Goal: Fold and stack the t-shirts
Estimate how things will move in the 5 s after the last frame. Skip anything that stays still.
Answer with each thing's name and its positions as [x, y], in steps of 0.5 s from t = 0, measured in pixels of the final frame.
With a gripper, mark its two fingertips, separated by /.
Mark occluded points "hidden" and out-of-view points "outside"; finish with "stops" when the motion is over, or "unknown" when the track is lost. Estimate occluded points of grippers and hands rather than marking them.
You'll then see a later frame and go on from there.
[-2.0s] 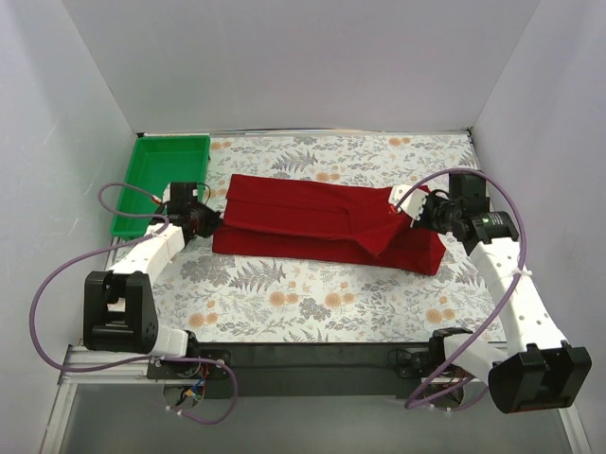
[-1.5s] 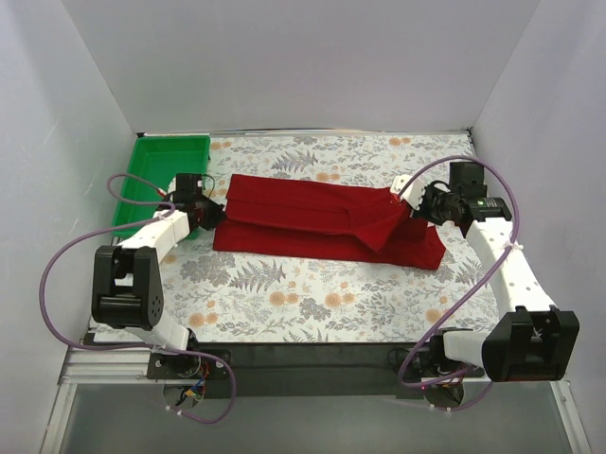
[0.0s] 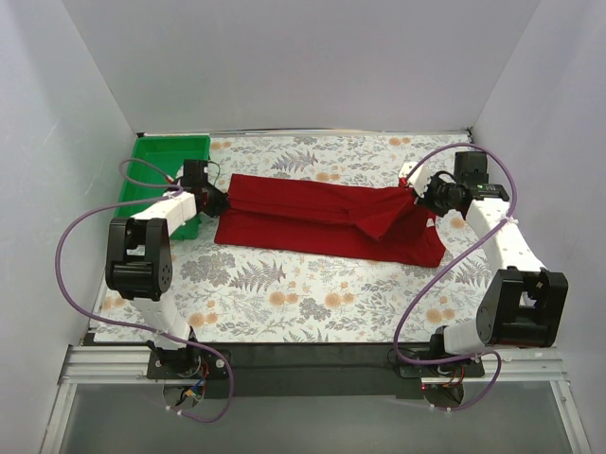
robot's left gripper: [227, 207]/[228, 204] [227, 206]/[229, 204] [228, 205]/[229, 203] [225, 207]/[231, 198] [218, 197]/[232, 184] [205, 210]/[227, 200] [204, 216]/[227, 207] stops
robot's right gripper: [422, 202]/[423, 201] [420, 202]/[420, 200] [415, 194]/[416, 193] [410, 196]/[411, 195] [406, 198]/[407, 197] [411, 191]/[425, 182] [391, 210]/[397, 190] [371, 205]/[372, 191] [372, 203]/[373, 188] [387, 192]/[393, 185] [407, 196]/[415, 191]

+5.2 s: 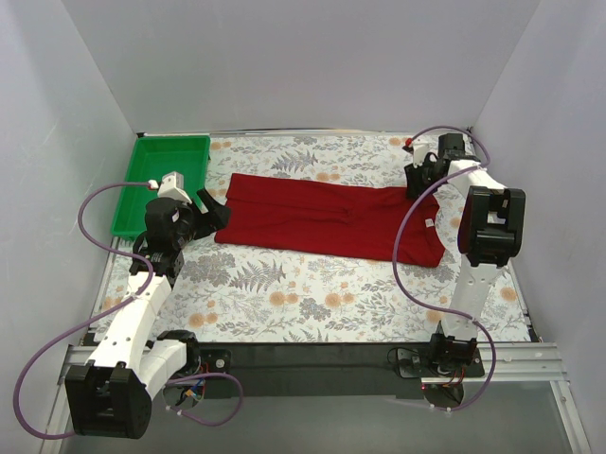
robot's right gripper: [407, 196]/[413, 193] [411, 193]/[413, 193] [413, 188]/[414, 188] [418, 191]/[427, 186] [384, 180]/[392, 174] [357, 197]/[363, 192] [360, 197]/[366, 192] [361, 199]/[364, 197] [362, 191]/[365, 188] [358, 192]/[359, 191] [362, 194]/[369, 186]

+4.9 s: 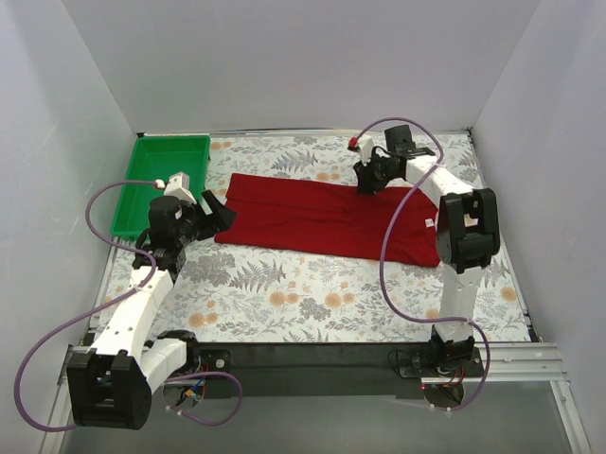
red t-shirt: [331, 219] [331, 219] [331, 219] [334, 217] [340, 211] [346, 206] stops
robot's left gripper: [213, 220]/[235, 212] [220, 233]/[241, 224] [224, 243]/[245, 233] [224, 243]/[245, 234] [225, 244]/[245, 235] [228, 246]/[249, 238] [231, 251]/[249, 242] [236, 245]/[246, 239] [239, 250]/[248, 246] [210, 226]/[237, 216] [184, 231]/[216, 222]
robot's right gripper: [358, 192]/[362, 187] [430, 203]/[450, 199] [423, 196]/[439, 196] [423, 194]/[430, 194] [430, 178]/[431, 178] [428, 158]/[442, 157] [421, 184]/[438, 174] [402, 215]/[415, 201] [368, 260]/[368, 237] [305, 263]/[298, 242] [288, 249]/[287, 240]

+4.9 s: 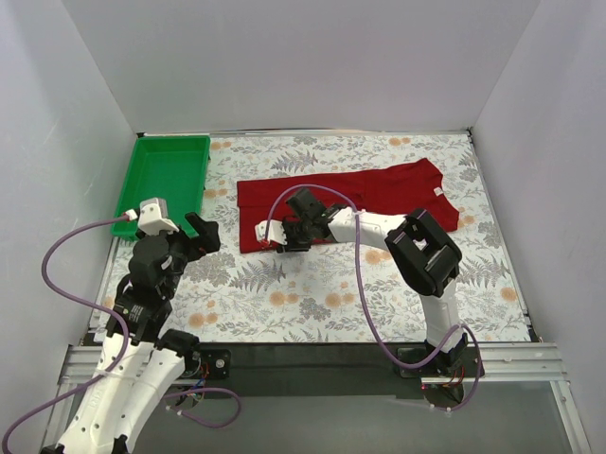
red t-shirt: [347, 206] [347, 214] [346, 245] [345, 251] [345, 251] [345, 251] [345, 251] [336, 242] [306, 233] [300, 237] [297, 239]
robot's left gripper: [184, 230]/[216, 221] [186, 232]/[218, 224] [216, 228]/[245, 227] [284, 206]/[303, 205] [330, 207]/[346, 209] [344, 200]/[353, 202] [350, 206]/[352, 207] [330, 194]/[332, 193] [282, 192]/[284, 191] [267, 201]/[270, 199] [253, 193]/[271, 185]
robot's right gripper: [288, 250]/[286, 240] [291, 248]/[291, 246] [339, 317]/[334, 307] [372, 254]/[377, 234] [405, 239]/[418, 227] [406, 238]/[419, 227] [407, 238]/[420, 227] [408, 238]/[422, 227] [408, 239]/[421, 229] [401, 243]/[413, 233] [356, 200]/[369, 197]

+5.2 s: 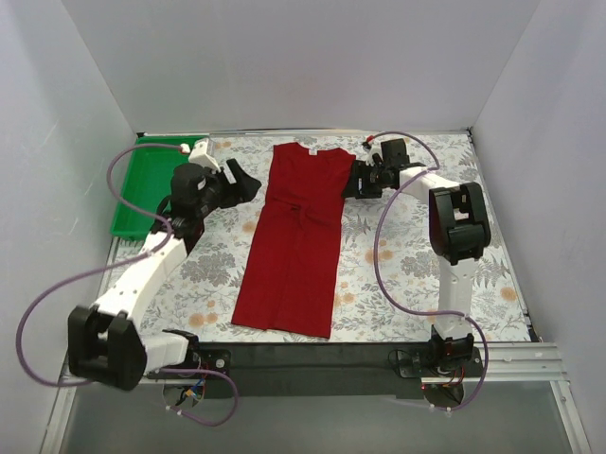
red t-shirt: [297, 239] [297, 239] [306, 232] [310, 229] [310, 229] [311, 230] [311, 232] stops
robot's left gripper: [239, 187]/[260, 182] [228, 214]/[250, 211] [229, 224]/[250, 220] [237, 234]/[257, 230] [243, 277]/[260, 268] [250, 295]/[263, 289] [262, 311]/[265, 309] [258, 280]/[277, 273] [259, 240]/[281, 273] [258, 280]/[260, 318] [274, 306]/[269, 334]
robot's right gripper: [343, 195]/[356, 196] [342, 185]/[346, 187] [353, 178]/[354, 179] [360, 171]/[366, 173] [357, 258]/[358, 239] [343, 291]/[338, 267] [344, 289]/[339, 264] [352, 329]/[337, 301] [352, 336]/[337, 309] [356, 329]/[343, 301] [356, 330]/[343, 302]

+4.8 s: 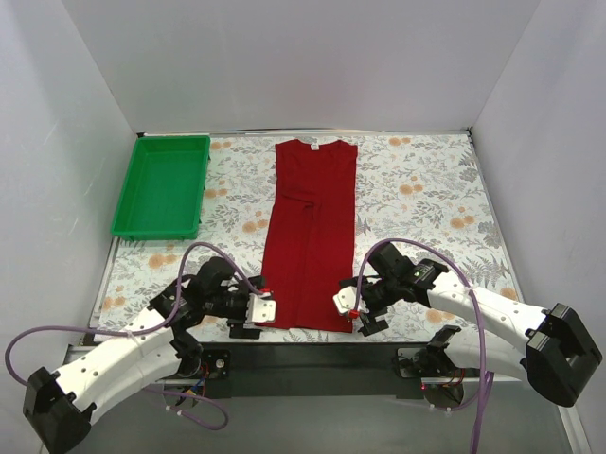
red t-shirt: [310, 236] [310, 236] [310, 236] [310, 236] [310, 236] [310, 236] [311, 225] [312, 211] [312, 206] stops
robot's left gripper: [267, 297]/[264, 330] [276, 314]/[271, 337] [278, 316]/[277, 320] [276, 317]/[276, 321] [276, 320]/[275, 323] [276, 320]/[276, 324] [287, 303]/[287, 307] [297, 241]/[297, 244] [295, 210]/[296, 214] [296, 200]/[296, 203] [297, 193]/[297, 196]
robot's right gripper: [356, 329]/[343, 302] [356, 329]/[343, 302] [354, 334]/[340, 307] [348, 342]/[336, 319] [340, 334]/[334, 317] [335, 319]/[334, 317] [337, 297]/[336, 296] [341, 240]/[341, 239] [339, 229]/[339, 228] [340, 216]/[340, 216] [340, 208]/[340, 207]

